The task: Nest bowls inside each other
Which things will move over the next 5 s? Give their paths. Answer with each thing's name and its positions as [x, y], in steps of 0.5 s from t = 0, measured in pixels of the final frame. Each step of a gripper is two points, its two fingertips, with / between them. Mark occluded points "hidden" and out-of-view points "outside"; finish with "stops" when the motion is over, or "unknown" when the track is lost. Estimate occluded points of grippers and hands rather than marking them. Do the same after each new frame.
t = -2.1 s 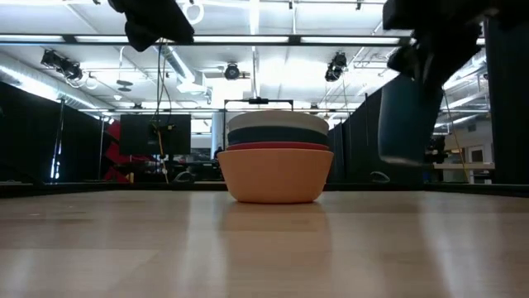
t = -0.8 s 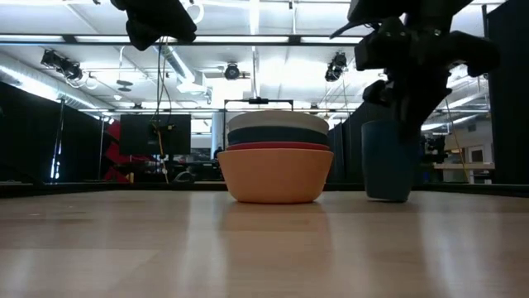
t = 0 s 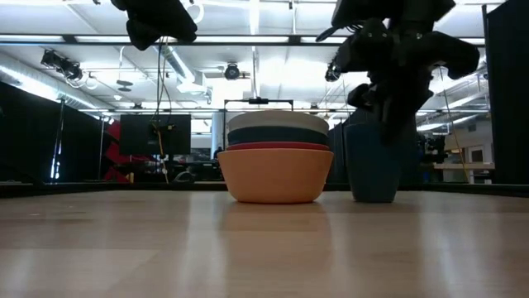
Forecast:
robot's left gripper: [195, 37]/[196, 31] [195, 37]/[196, 31] [195, 37]/[196, 31] [195, 37]/[196, 31] [195, 37]/[195, 31] [195, 37]/[195, 31] [196, 35]/[195, 30] outside outside outside outside
robot's right gripper: [385, 146]/[385, 146] [383, 138]/[383, 138] [385, 146]/[385, 146] [391, 146]/[382, 148] [388, 135]/[375, 139] [368, 70]/[358, 80] [376, 38]/[369, 45] outside outside outside outside

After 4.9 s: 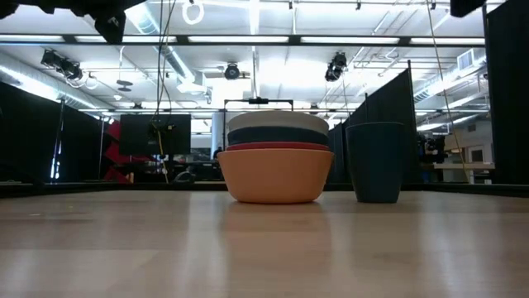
robot's left gripper: outside outside [149, 9]/[149, 9] [146, 26]/[146, 26] [140, 41]/[140, 41] [149, 91]/[149, 91] [160, 108]/[160, 108] [163, 91]/[163, 91] stops
robot's right gripper: outside outside [458, 9]/[458, 9] [454, 27]/[454, 27] [453, 37]/[453, 37] [435, 60]/[435, 60] [414, 106]/[414, 106] [405, 86]/[405, 86] [407, 89]/[407, 89] [414, 79]/[414, 79] [416, 85]/[416, 85]

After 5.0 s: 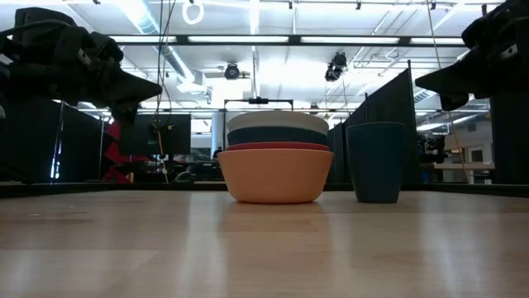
robot's left gripper: [161, 88]/[161, 88] [162, 88]/[162, 88] [177, 70]/[177, 70] [176, 72]/[176, 72] [165, 73]/[165, 73] [142, 34]/[142, 34] [129, 47]/[129, 47] [130, 47]/[130, 47] [129, 49]/[129, 49] [137, 60]/[137, 60] [142, 82]/[142, 82]
robot's right gripper: [416, 84]/[416, 84] [417, 85]/[417, 85] [417, 86]/[417, 86] [419, 85]/[419, 85] [419, 85]/[419, 85] [419, 86]/[419, 86] [418, 86]/[418, 86] [418, 86]/[418, 86] [417, 87]/[417, 87] [415, 88]/[415, 88] [414, 96]/[414, 96]

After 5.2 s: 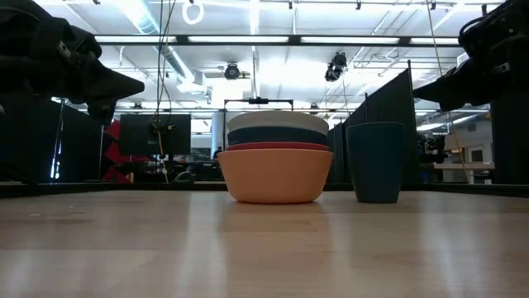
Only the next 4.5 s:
robot's left gripper: [143, 86]/[143, 86] [143, 76]/[143, 75] [143, 61]/[143, 61] stops

